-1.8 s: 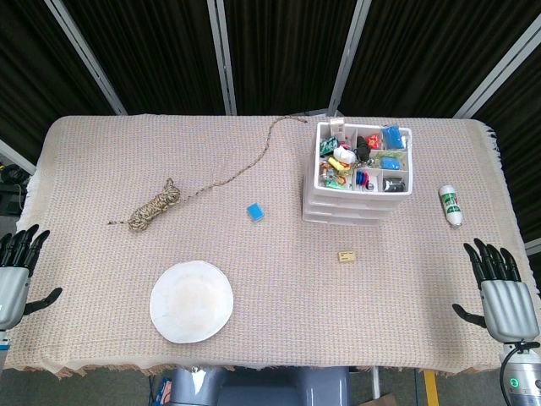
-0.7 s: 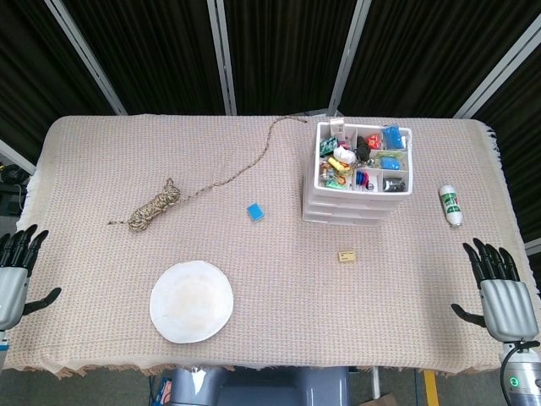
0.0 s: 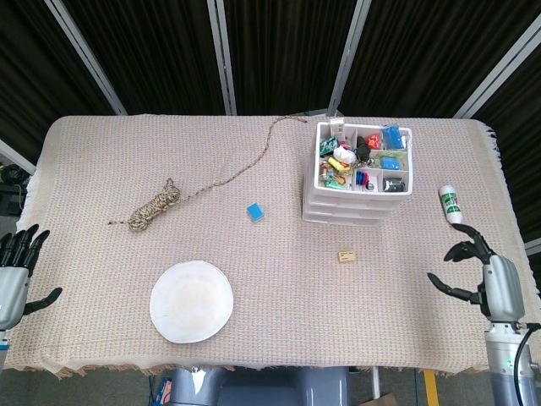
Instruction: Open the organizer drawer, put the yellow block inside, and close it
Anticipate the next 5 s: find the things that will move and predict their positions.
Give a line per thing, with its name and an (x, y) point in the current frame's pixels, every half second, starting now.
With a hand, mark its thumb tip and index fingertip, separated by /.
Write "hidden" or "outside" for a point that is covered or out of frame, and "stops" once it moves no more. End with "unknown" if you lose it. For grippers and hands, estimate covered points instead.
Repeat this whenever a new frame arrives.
clear plastic drawer: (357, 173) (357, 173) (357, 173) (357, 173) (357, 173) (357, 173) (357, 173) (356, 173) (355, 174) (353, 177) (352, 185)
right robot hand: (429, 274)/(452, 225) (376, 260)/(388, 213) (341, 253)/(348, 211) (326, 252)/(333, 214) (327, 246)/(337, 209) (336, 241)/(348, 205) (338, 236)/(350, 202) (333, 234)/(343, 201) (330, 234)/(339, 202) (327, 238)/(336, 207) (325, 247)/(333, 215)

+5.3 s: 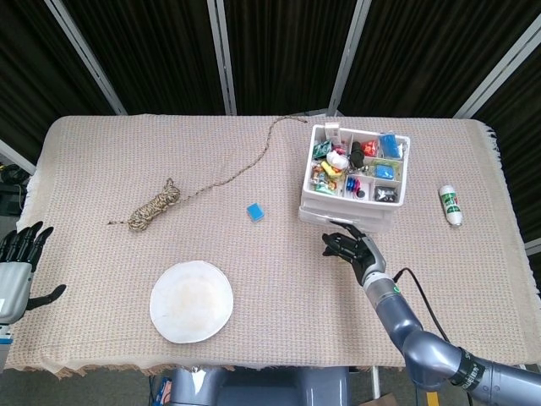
right robot hand: (324, 255)/(330, 222) (324, 260)/(330, 225) (324, 261)/(330, 227) (326, 267)/(337, 228) (331, 269)/(350, 228) (342, 267)/(366, 224) (355, 263)/(381, 211) (359, 257)/(376, 211) (358, 255)/(370, 217) (356, 255)/(365, 226) (356, 258)/(364, 231)

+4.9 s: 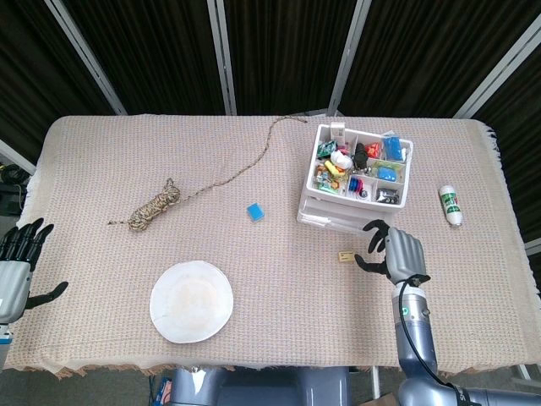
right robot hand: (356, 255)/(364, 228) (357, 266)/(364, 239) (356, 266)/(369, 223) (343, 287)/(352, 237) (332, 302)/(336, 254) (333, 297)/(336, 257) (336, 290)/(340, 251) (338, 289)/(344, 246) (342, 287)/(348, 245) (343, 279)/(348, 247) (341, 276)/(347, 247)

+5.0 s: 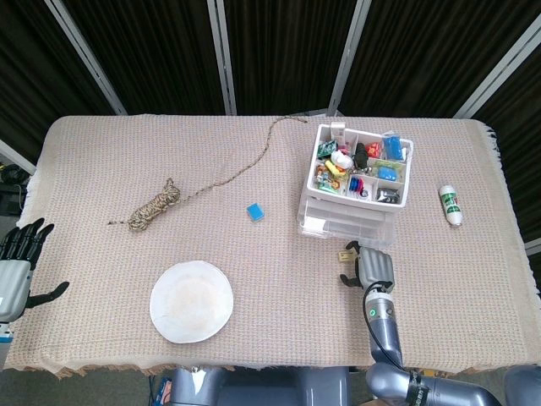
small yellow block: (347, 256) (347, 256) (347, 256) (346, 256) (346, 257) (345, 261) (358, 273) (385, 281) (418, 263) (423, 247) (403, 240)
right robot hand: (341, 276)/(347, 247) (341, 271)/(347, 250) (341, 268)/(347, 250) (341, 266)/(347, 247) (340, 265)/(347, 249) (339, 265)/(347, 253) (353, 278)/(361, 266) (379, 285)/(389, 273) (409, 266)/(423, 255) (413, 250)/(428, 239) (393, 244)/(407, 232)

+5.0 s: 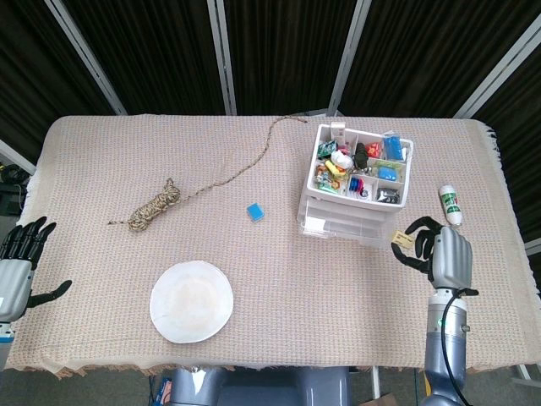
small yellow block: (403, 240) (385, 230) (374, 230) (374, 224) (353, 230) stops
right robot hand: (393, 244)/(407, 232) (376, 235)/(390, 222) (365, 235)/(377, 222) (365, 229)/(377, 217) (367, 228)/(379, 205) (359, 238)/(370, 209) (349, 264)/(347, 220) (364, 273)/(343, 235) (359, 278)/(335, 249) (356, 279)/(332, 251) (357, 278)/(337, 250)

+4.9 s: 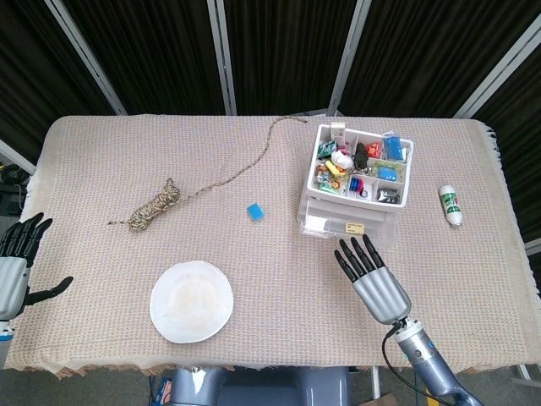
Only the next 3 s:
small yellow block: (355, 228) (356, 222) (356, 212) hidden hidden hidden hidden
clear plastic drawer: (351, 206) (352, 201) (353, 192) (354, 181) stops
right robot hand: (357, 279)/(336, 251) (359, 273)/(341, 244) (362, 262)/(346, 232) (366, 253)/(350, 223) (368, 252)/(351, 221) (374, 256)/(359, 223) (386, 271)/(380, 222)

